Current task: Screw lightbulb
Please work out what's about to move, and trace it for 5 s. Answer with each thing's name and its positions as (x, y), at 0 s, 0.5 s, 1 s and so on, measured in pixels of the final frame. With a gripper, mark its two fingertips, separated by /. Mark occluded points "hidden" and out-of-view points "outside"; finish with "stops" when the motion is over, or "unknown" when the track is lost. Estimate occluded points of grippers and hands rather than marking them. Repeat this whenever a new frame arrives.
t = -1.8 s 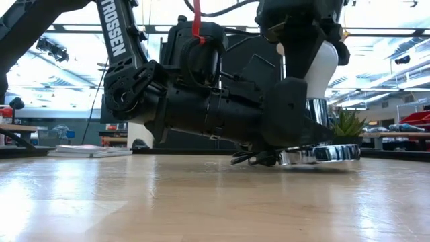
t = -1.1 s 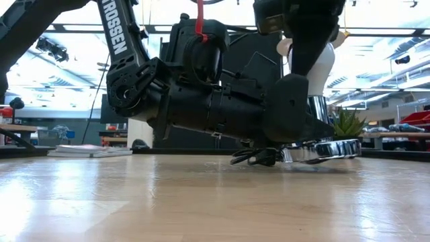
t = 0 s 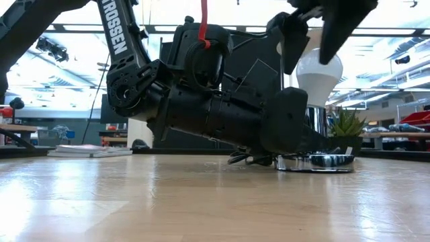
white light bulb: (318, 79) (320, 83) (321, 83) (322, 82) (322, 81) (318, 83) (320, 82) (312, 54) (310, 64) (314, 71) (317, 75)
robot's right gripper: (325, 62)/(290, 72) (341, 68)/(292, 70) (343, 86)/(296, 87) (335, 85)/(292, 86) (343, 99)/(298, 99) (333, 100)/(293, 103) (329, 101)/(300, 104) (321, 69)/(295, 77) (327, 78)/(297, 86) (332, 88)/(296, 94) (337, 96)/(299, 100)

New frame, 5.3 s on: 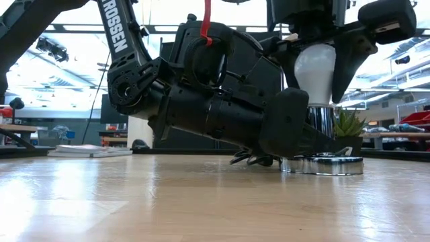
robot's right gripper: (337, 104)/(298, 106) (333, 105)/(298, 108) (320, 101)/(302, 109) (309, 103)/(314, 110) (306, 104)/(325, 111) (303, 88)/(320, 105) (320, 89)/(323, 103) (332, 91)/(306, 99) (336, 94)/(300, 97) (342, 92)/(303, 97) (349, 93)/(304, 98)

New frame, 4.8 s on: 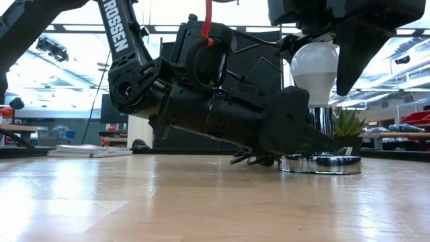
white light bulb: (316, 76) (316, 75) (322, 72) (322, 72) (321, 73) (324, 72) (322, 74) (319, 76) (318, 78) (316, 78) (314, 79)
robot's left gripper: (318, 147)/(333, 148) (321, 146)/(336, 146) (328, 145)/(342, 144) (328, 145)/(342, 143) (328, 144)/(342, 143) (324, 139)/(339, 138) (321, 138)/(337, 136) (319, 139)/(335, 137) (318, 138)/(334, 136) (319, 139)/(335, 137) (317, 146)/(333, 145)
robot's right gripper: (342, 93)/(303, 98) (348, 94)/(294, 95) (356, 91)/(293, 91) (345, 89)/(297, 89) (342, 90)/(297, 92) (336, 100)/(306, 106) (310, 99)/(305, 108) (294, 102)/(314, 111) (291, 89)/(309, 104) (296, 84)/(310, 97) (290, 64)/(292, 84)

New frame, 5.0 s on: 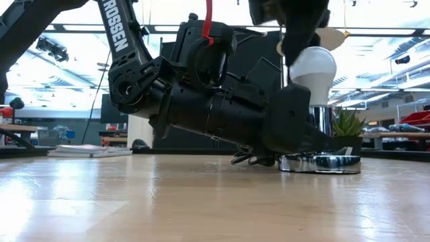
robot's right gripper: (290, 64)/(292, 84) (322, 56)/(283, 71) (337, 77)/(286, 86) (343, 97)/(290, 100) (332, 97)/(292, 100) (323, 95)/(296, 101) (304, 104)/(307, 110) (305, 103)/(311, 110) (322, 89)/(292, 102) (346, 91)/(284, 95) (334, 100)/(297, 103)

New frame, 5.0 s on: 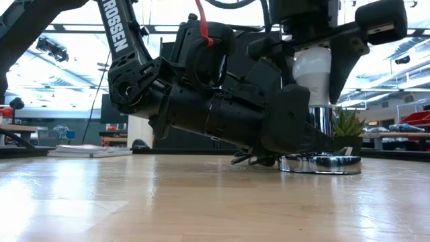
robot's right gripper: (334, 100)/(297, 103) (300, 97)/(298, 106) (292, 96)/(301, 107) (324, 78)/(287, 95) (337, 93)/(281, 96) (331, 101)/(290, 104) (318, 99)/(297, 106) (291, 99)/(298, 107) (321, 85)/(287, 99) (340, 99)/(293, 101) (328, 102)/(302, 107)

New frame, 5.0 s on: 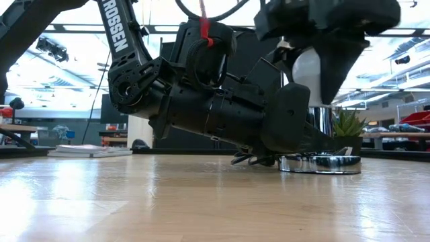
robot's right gripper: (328, 102)/(302, 107) (301, 102)/(310, 109) (308, 84)/(291, 99) (344, 95)/(288, 96) (329, 109)/(294, 109) (301, 107)/(306, 113) (296, 75)/(277, 94) (342, 90)/(288, 95) (284, 94)/(260, 96) (289, 47)/(275, 66) (343, 36)/(322, 49)

